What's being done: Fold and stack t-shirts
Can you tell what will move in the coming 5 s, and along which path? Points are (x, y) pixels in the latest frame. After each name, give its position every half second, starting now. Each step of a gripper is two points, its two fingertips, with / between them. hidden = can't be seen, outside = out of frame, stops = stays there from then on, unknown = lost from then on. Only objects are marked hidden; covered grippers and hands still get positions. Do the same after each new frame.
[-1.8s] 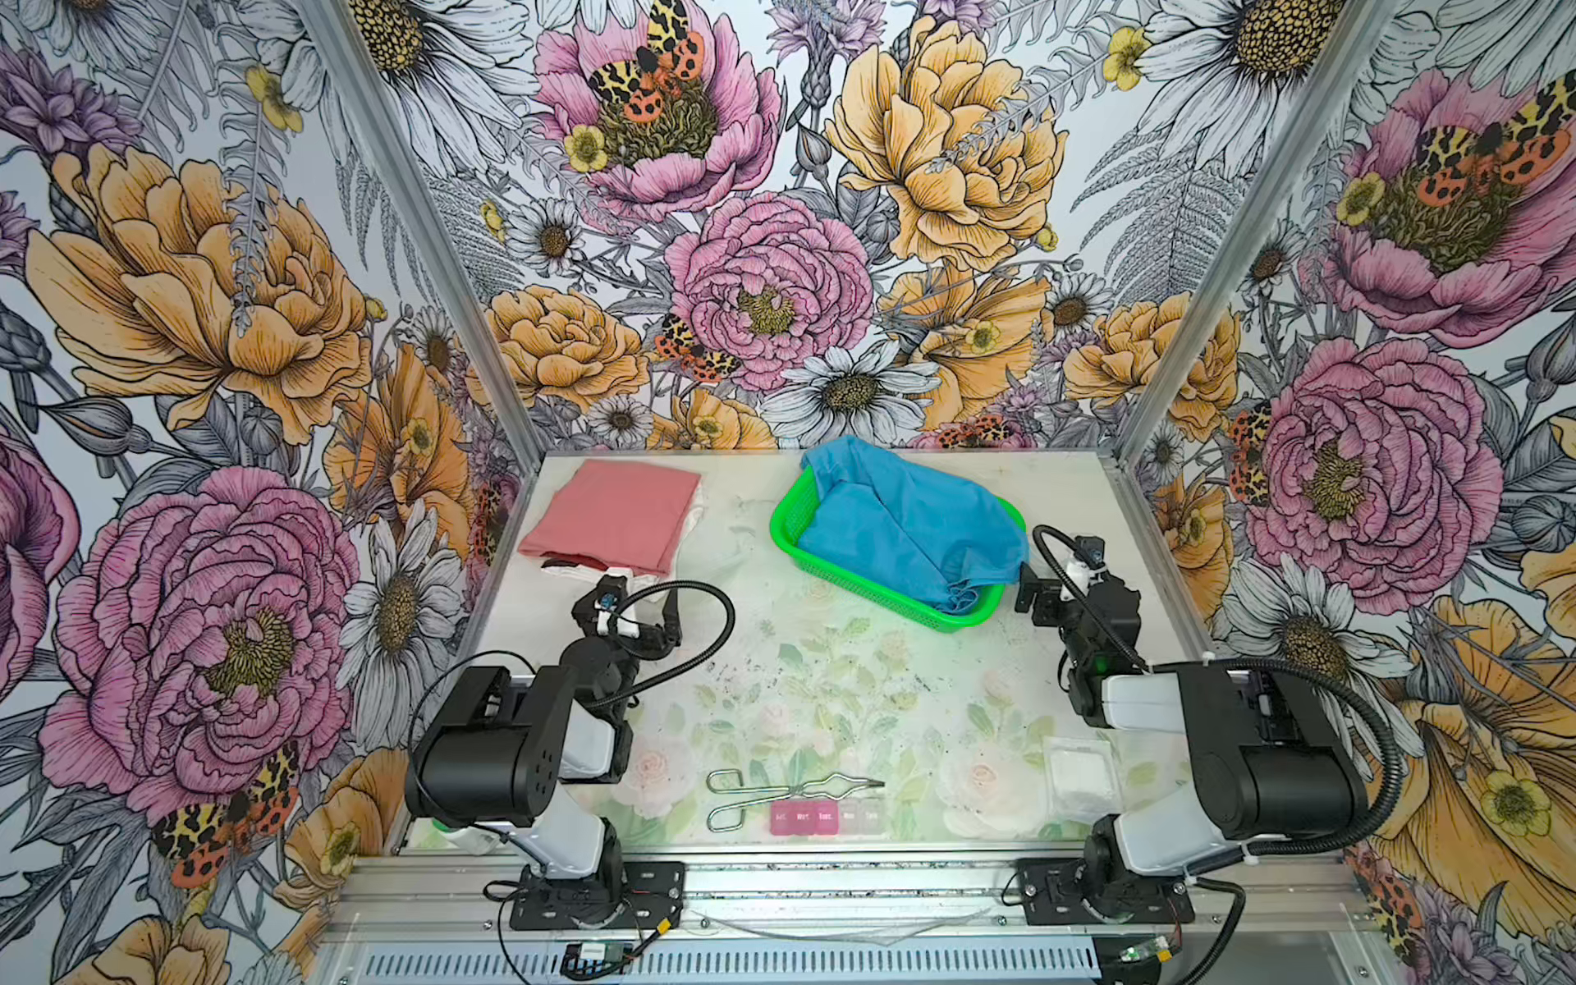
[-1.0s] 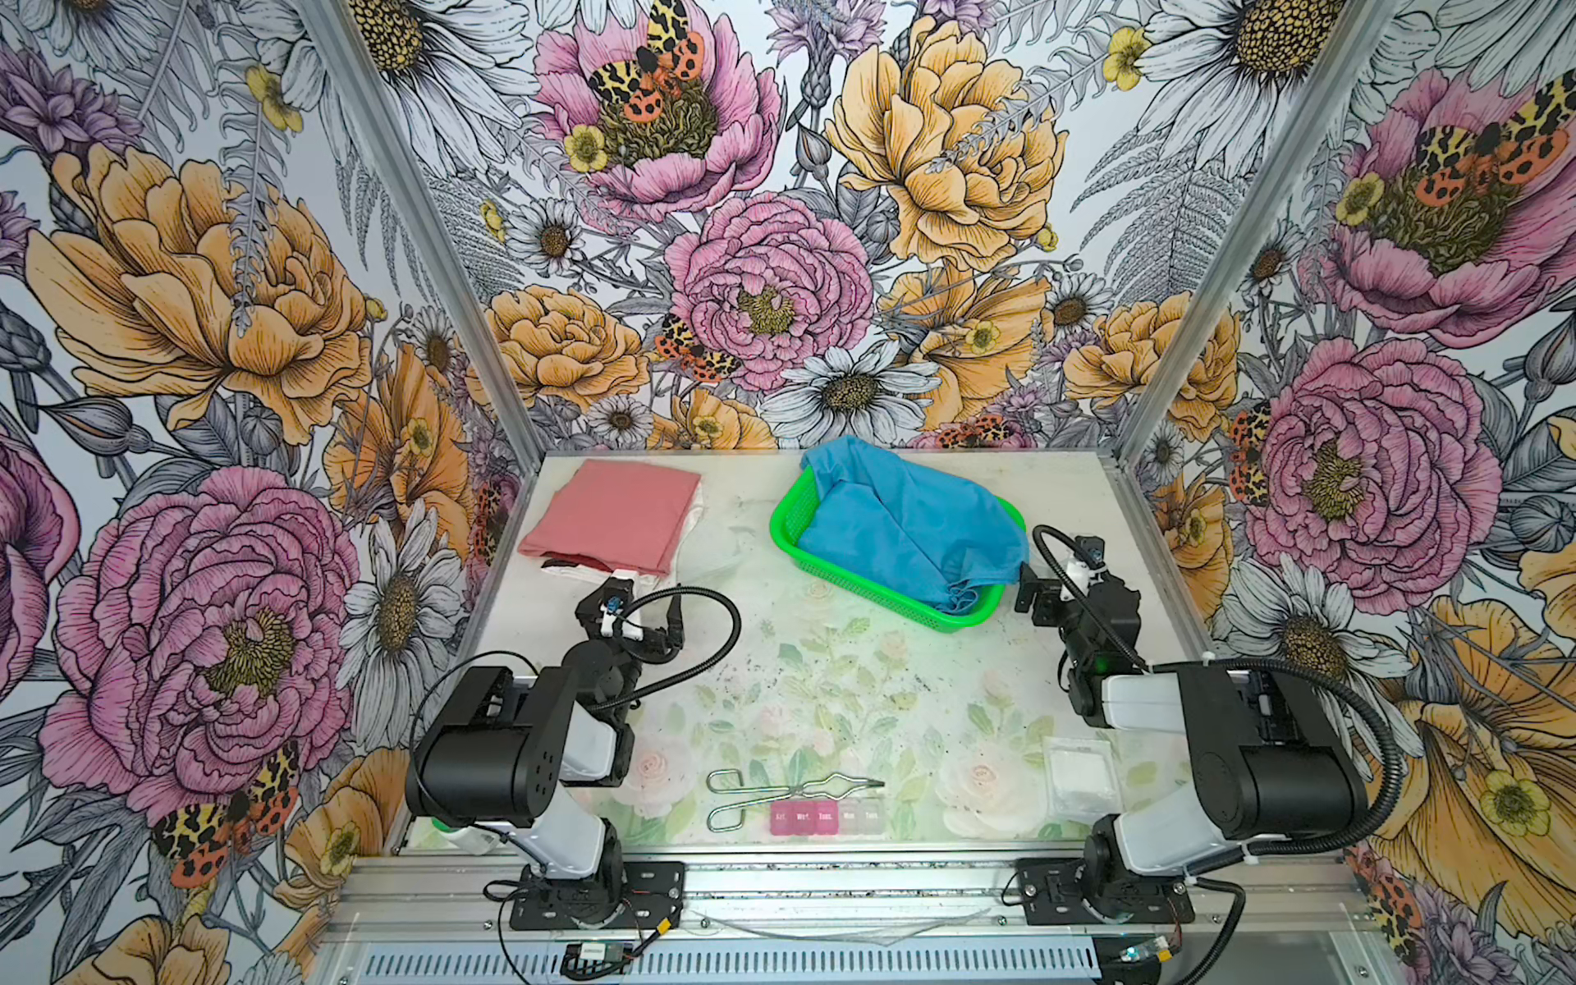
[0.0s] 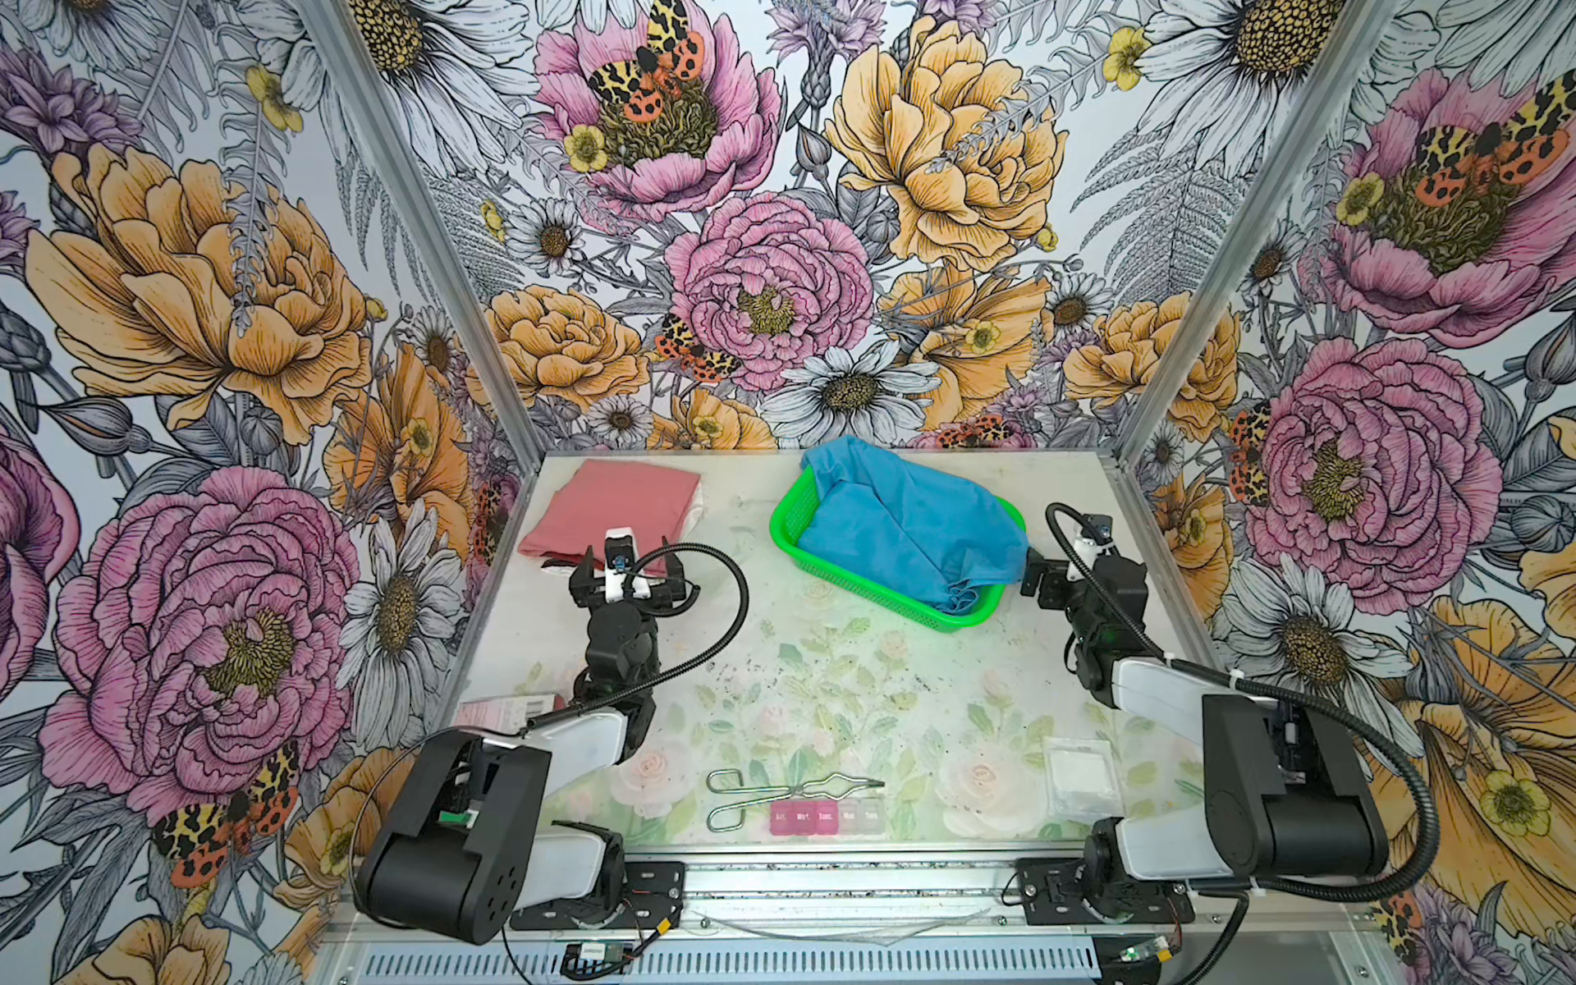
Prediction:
blue t-shirt: (906, 525) (906, 525) (906, 525) (913, 525) (928, 511) (895, 499) (776, 515) (658, 532) (594, 551) (613, 574) (632, 596)
green plastic basket: (896, 544) (896, 544) (896, 544) (896, 544) (903, 543) (910, 542) (909, 542) (907, 542) (933, 544) (999, 551) (1065, 558)
robot's left gripper: (595, 548)/(663, 540) (682, 521)/(750, 525) (714, 575)/(774, 578) (678, 571)/(733, 561) (714, 558)/(757, 545) (715, 526)/(758, 515) (789, 517)/(826, 540) (683, 480)/(685, 481) (583, 472)/(585, 472) (591, 493)/(593, 493) (603, 505)/(605, 504)
robot's right gripper: (1031, 550)/(1094, 556) (1030, 501)/(1093, 511) (999, 555)/(1035, 568) (1025, 541)/(1026, 542) (1094, 455)/(1096, 455) (939, 388)/(940, 388) (813, 456)/(814, 455) (860, 476)/(876, 463) (797, 569)/(833, 556) (768, 541)/(789, 537) (906, 524)/(922, 524)

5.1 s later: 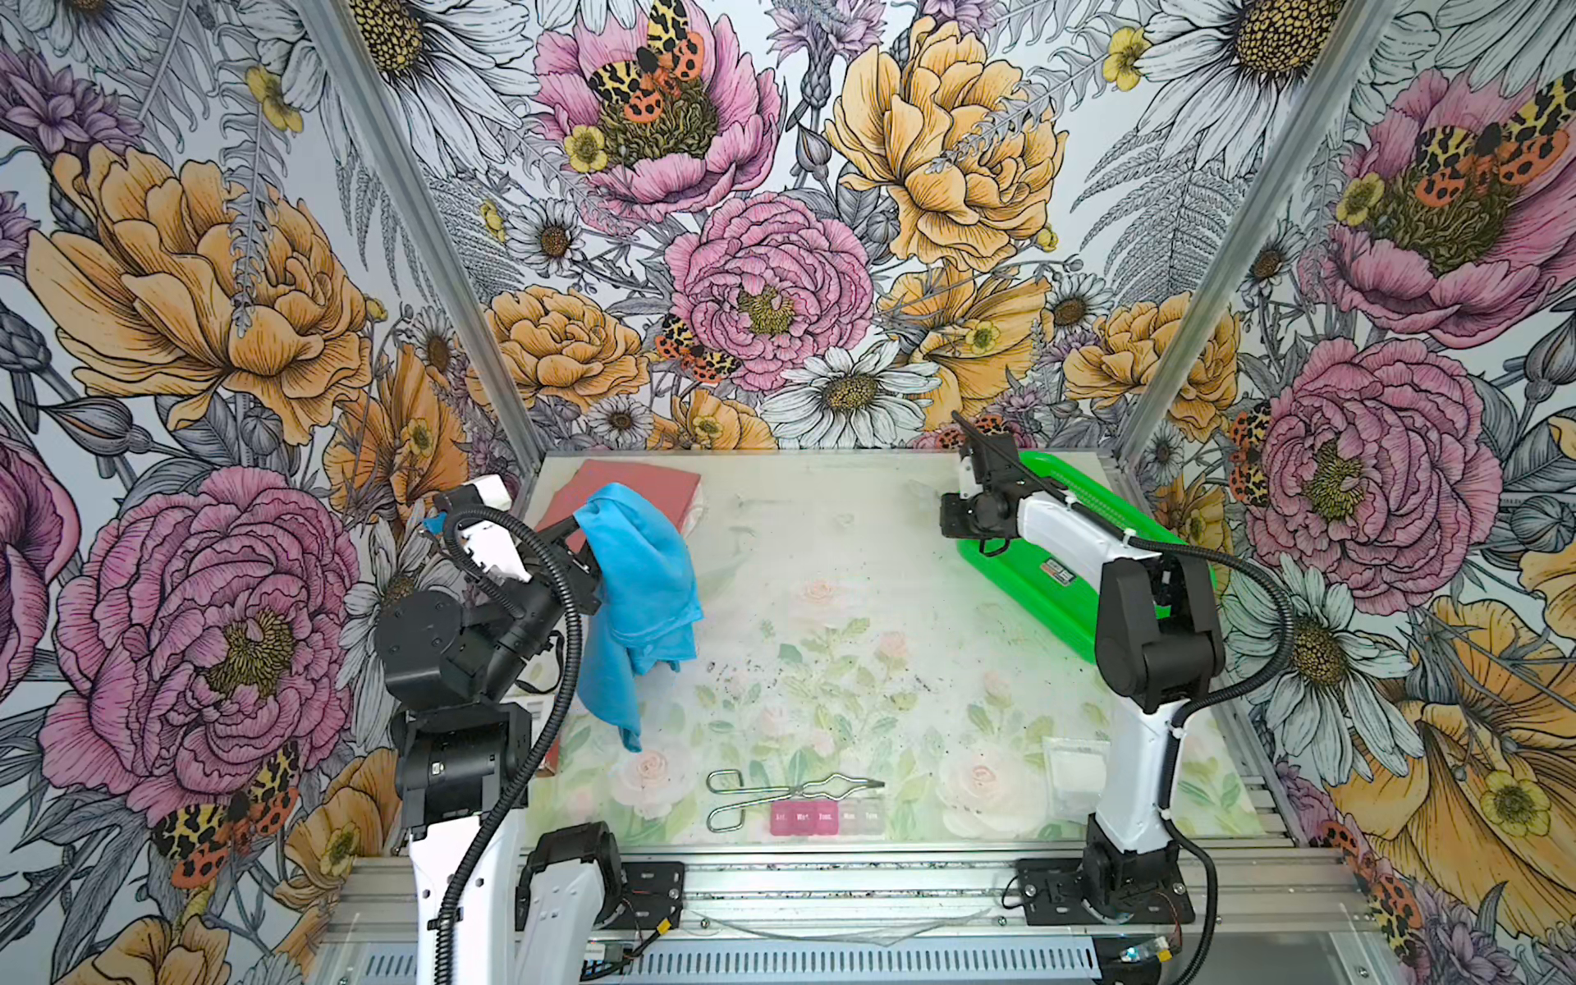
blue t-shirt: (635, 601) (699, 608) (771, 623) (906, 512) (753, 640) (704, 672) (702, 672) (768, 586) (874, 569) (867, 584) (862, 586)
green plastic basket: (1079, 559) (1115, 549) stops
robot's left gripper: (605, 504)/(606, 504) (685, 530)/(687, 530) (798, 541)/(799, 542) (898, 436)/(899, 436) (638, 546)/(671, 526) (625, 565)/(650, 541) (603, 572)/(628, 544) (640, 566)/(665, 544) (773, 557)/(795, 579) (800, 542)/(830, 559) (780, 553)/(781, 554)
robot's right gripper: (942, 522)/(957, 523) (992, 475)/(1009, 480) (1011, 439)/(1054, 447) (1016, 461)/(1063, 463) (964, 501)/(1009, 497) (806, 638)/(834, 619) (767, 634)/(773, 632) (807, 487)/(808, 486) (828, 444)/(830, 444) (820, 478)/(821, 477) (848, 474)/(863, 468)

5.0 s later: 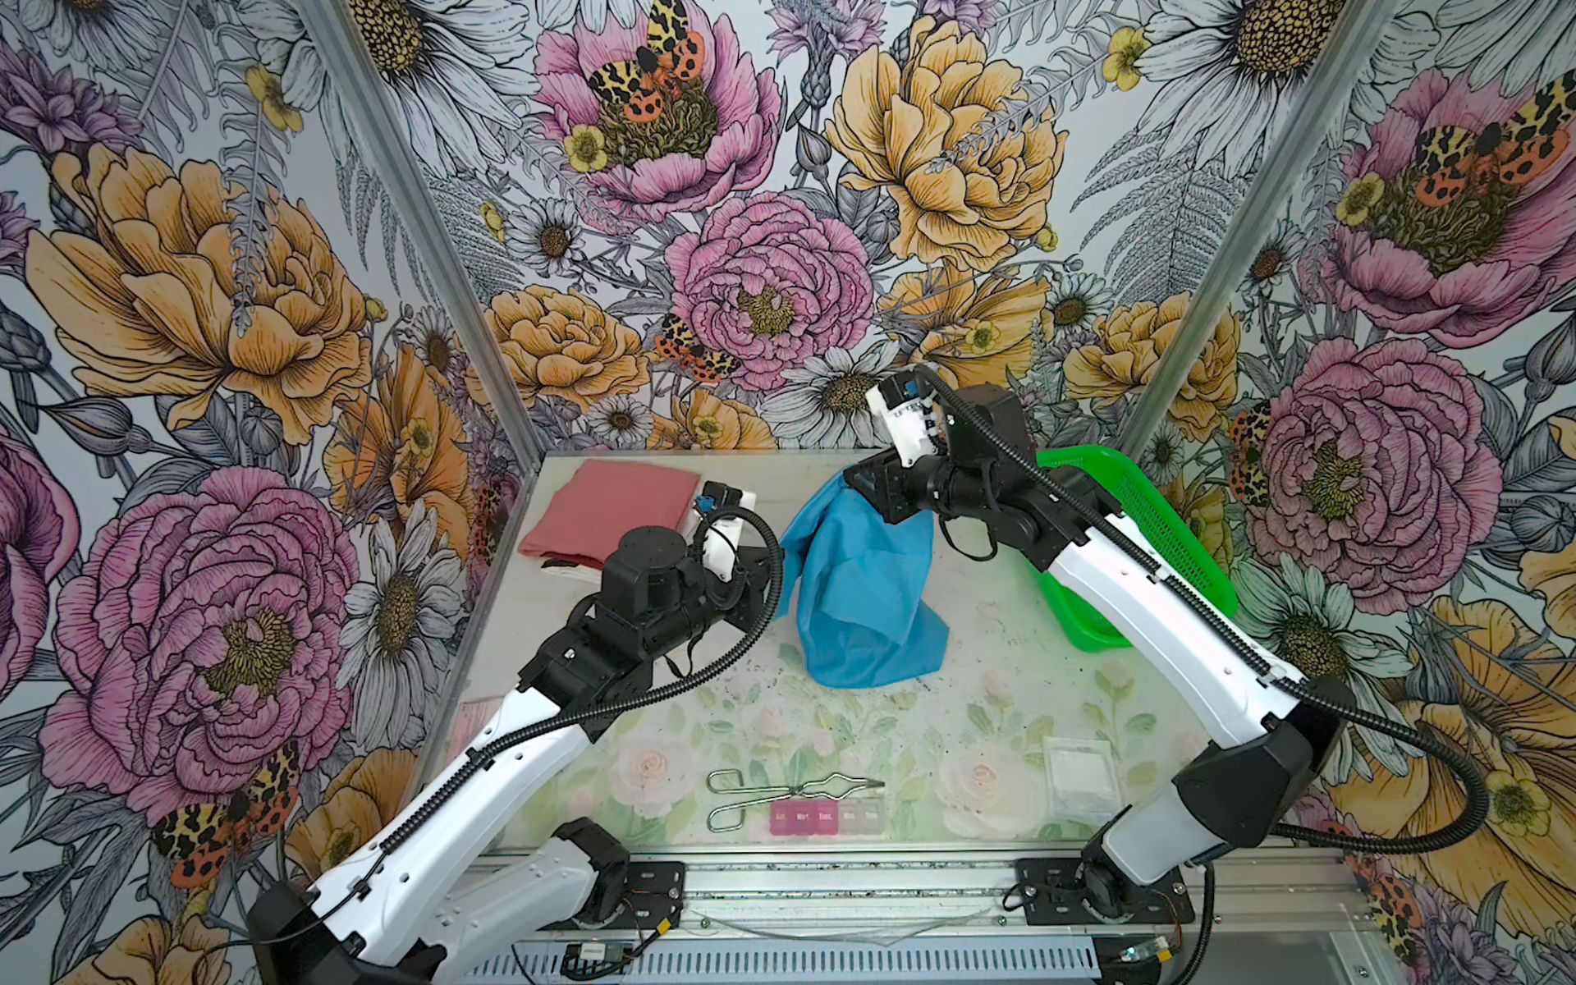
blue t-shirt: (862, 586) (830, 633) (809, 621) (805, 618) (781, 628) (785, 611) (833, 619) (840, 621) (818, 616) stops
robot's left gripper: (780, 553)/(781, 554) (759, 538)/(760, 539) (744, 492)/(746, 492) (741, 497)/(742, 497) (704, 489)/(705, 489) (706, 490)/(707, 490) (709, 503)/(711, 503) (708, 551)/(709, 551) (673, 557)/(674, 556) (664, 553)/(665, 553) (659, 554)/(660, 554)
robot's right gripper: (848, 474)/(862, 468) (870, 604)/(910, 587) (813, 673)/(853, 652) (807, 660)/(815, 658) (833, 615)/(855, 608) (757, 728)/(784, 710) (908, 605)/(911, 604) (890, 475)/(909, 472) (883, 604)/(918, 593) (899, 729)/(928, 720) (892, 739)/(903, 737)

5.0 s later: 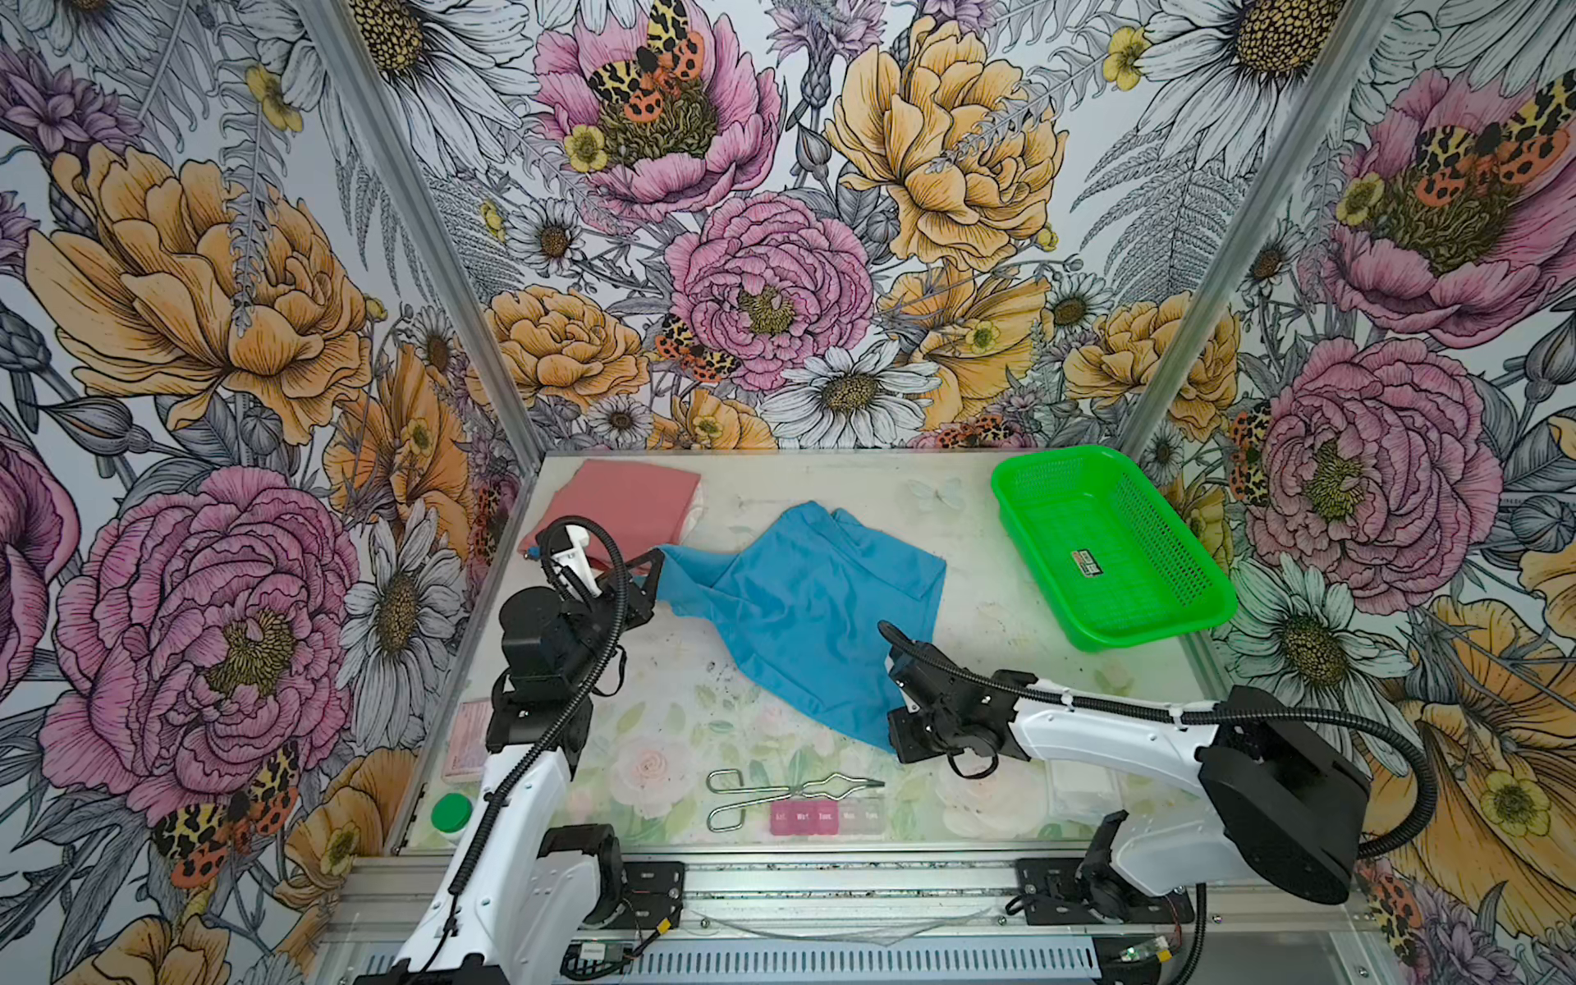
blue t-shirt: (818, 616) (818, 616) (818, 618) (818, 608) (818, 509) (794, 452) (801, 515) (829, 495) (850, 503) (847, 607) (846, 611)
robot's left gripper: (659, 554)/(660, 554) (659, 554)/(660, 553) (656, 552)/(656, 552) (657, 547)/(658, 546) (661, 378)/(662, 377) (613, 315)/(614, 315) (637, 332)/(638, 331) (641, 298)/(641, 297) (696, 561)/(697, 561) (708, 665)/(708, 665) (705, 669)/(706, 668)
robot's right gripper: (892, 739)/(903, 737) (879, 745)/(893, 740) (899, 744)/(901, 744) (929, 707)/(931, 706) (992, 445)/(993, 445) (1043, 360)/(1045, 360) (1029, 382)/(1031, 383) (1060, 338)/(1062, 338) (1050, 573)/(1051, 573) (1030, 658)/(1031, 659) (1039, 671)/(1041, 671)

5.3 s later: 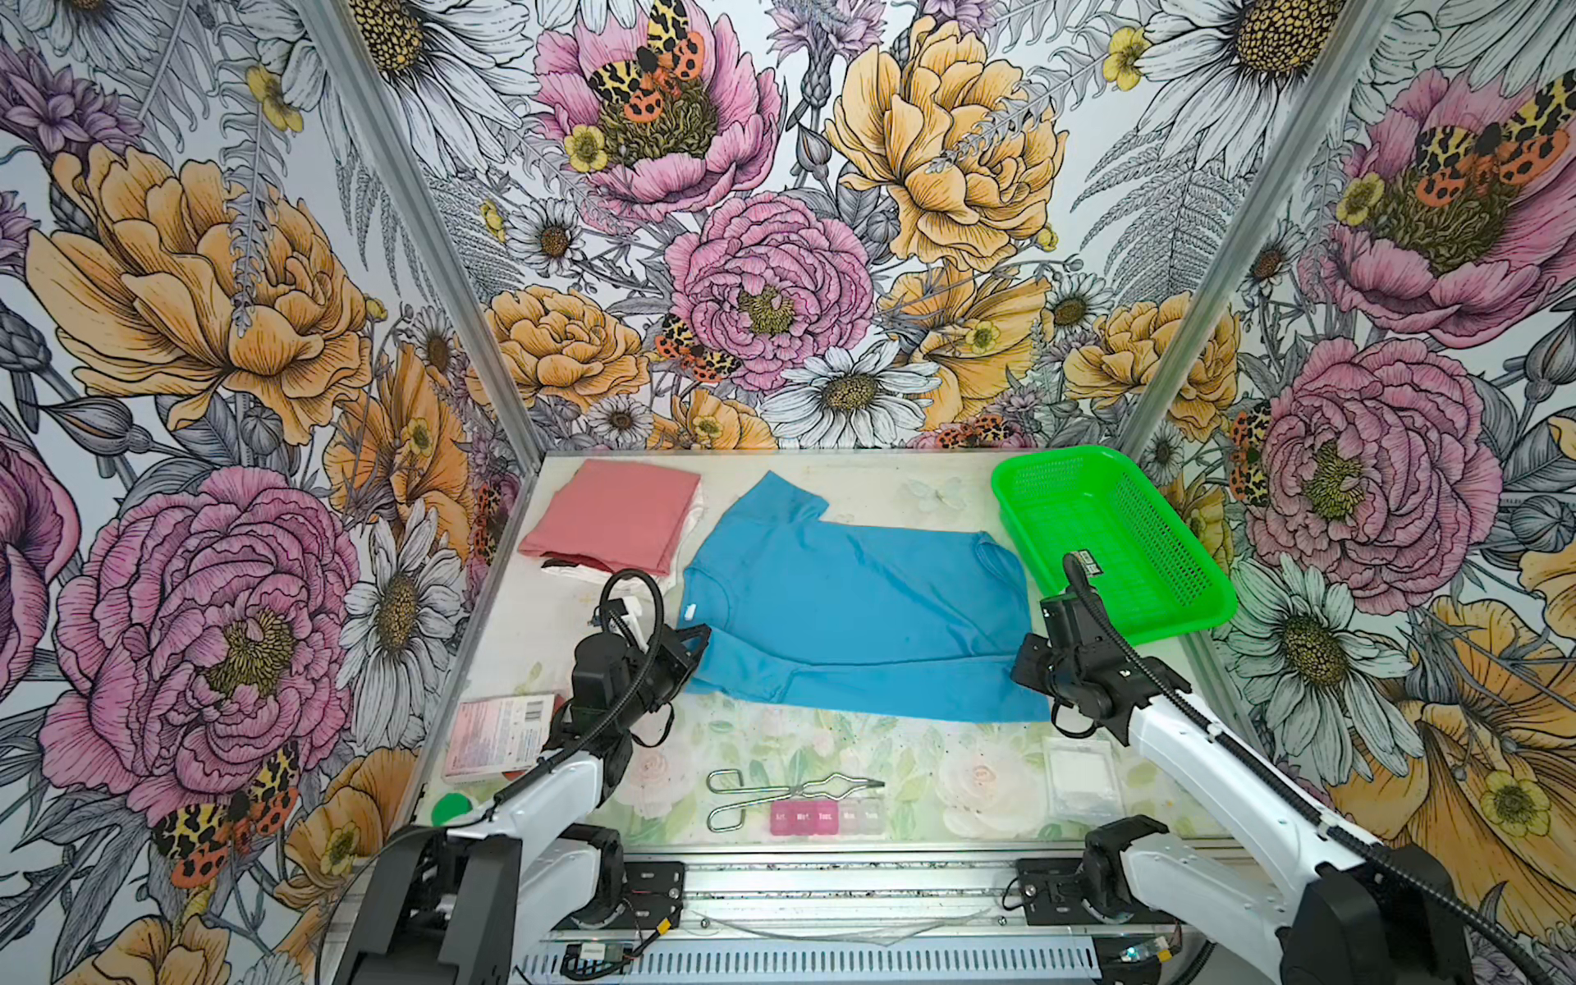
robot's left gripper: (708, 630)/(708, 629) (723, 590)/(724, 590) (707, 580)/(720, 551) (700, 595)/(721, 566) (690, 654)/(718, 616) (675, 652)/(714, 617) (682, 676)/(732, 646) (670, 736)/(720, 697) (654, 668)/(710, 633) (673, 639)/(725, 606) (672, 637)/(723, 603)
robot's right gripper: (1032, 660)/(1034, 661) (1044, 648)/(1045, 649) (1007, 608)/(1062, 624) (931, 644)/(991, 649) (907, 657)/(965, 656) (903, 668)/(962, 665) (886, 677)/(943, 668) (884, 701)/(940, 689) (899, 579)/(953, 580) (887, 576)/(938, 577) (924, 532)/(978, 528)

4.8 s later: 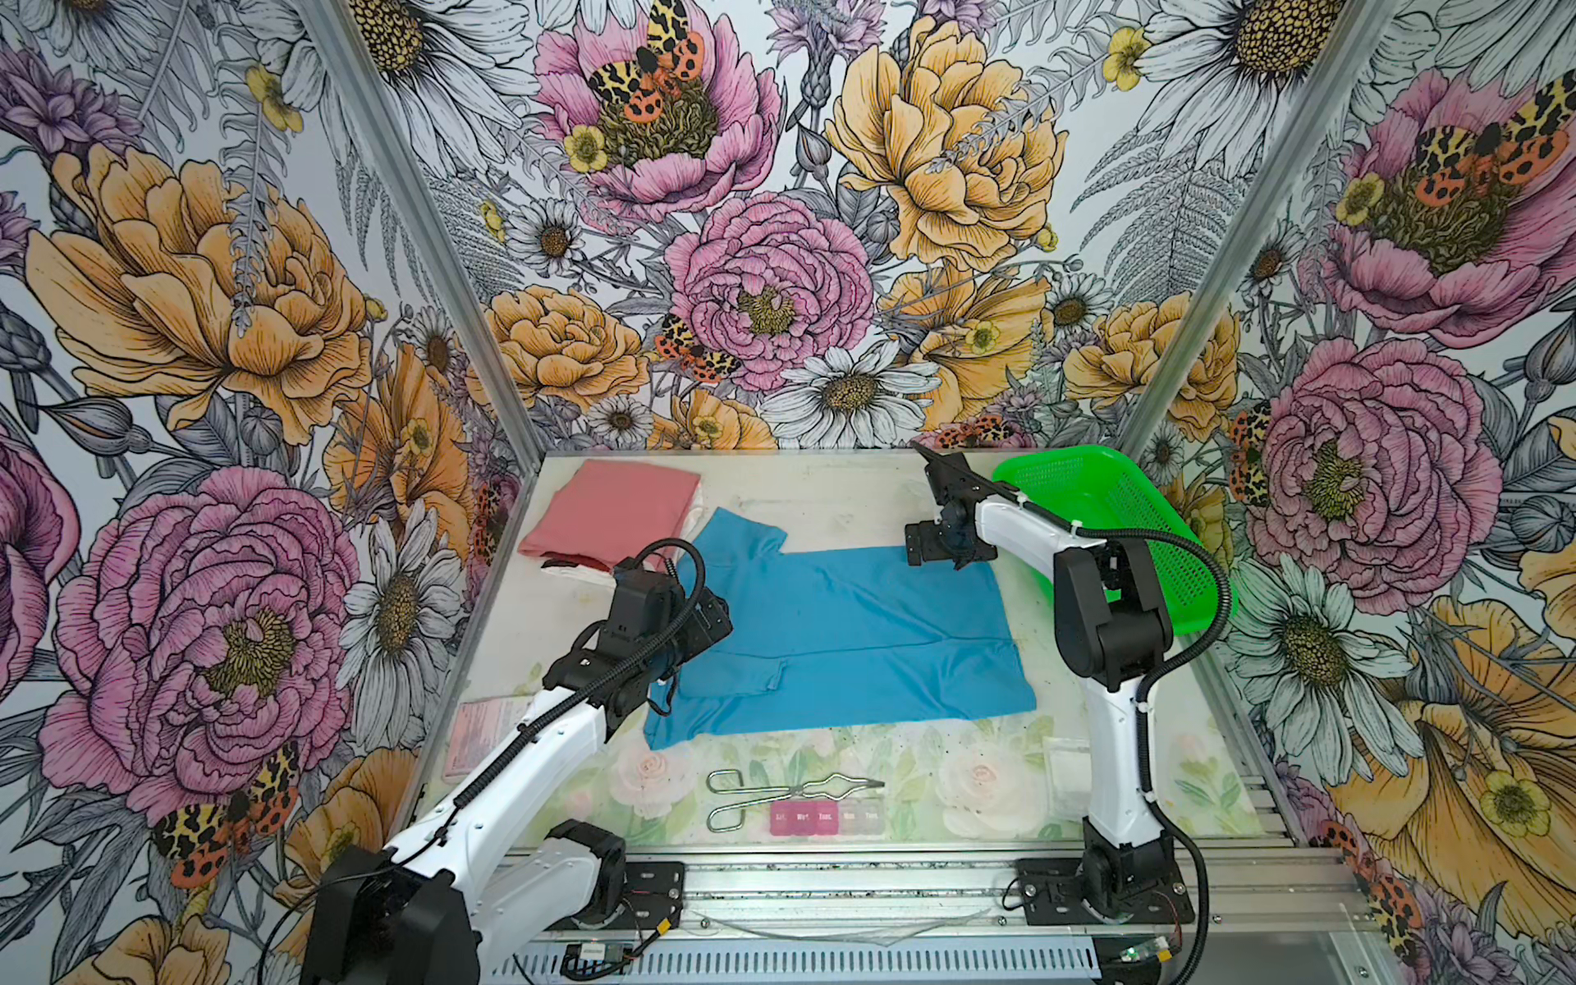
robot's left gripper: (673, 638)/(723, 605) (670, 632)/(720, 598) (667, 632)/(716, 597) (664, 629)/(712, 594) (697, 577)/(744, 548) (713, 518)/(744, 507) (703, 524)/(734, 517) (710, 527)/(719, 525) (703, 506)/(704, 506) (681, 516)/(682, 516) (671, 551)/(672, 550)
robot's right gripper: (916, 554)/(970, 550) (943, 529)/(991, 526) (960, 532)/(986, 532) (969, 544)/(978, 544) (976, 536)/(978, 536) (972, 538)/(973, 538) (965, 539)/(967, 539) (965, 539)/(966, 539) (965, 533)/(966, 533) (977, 522)/(979, 522) (986, 551)/(987, 551)

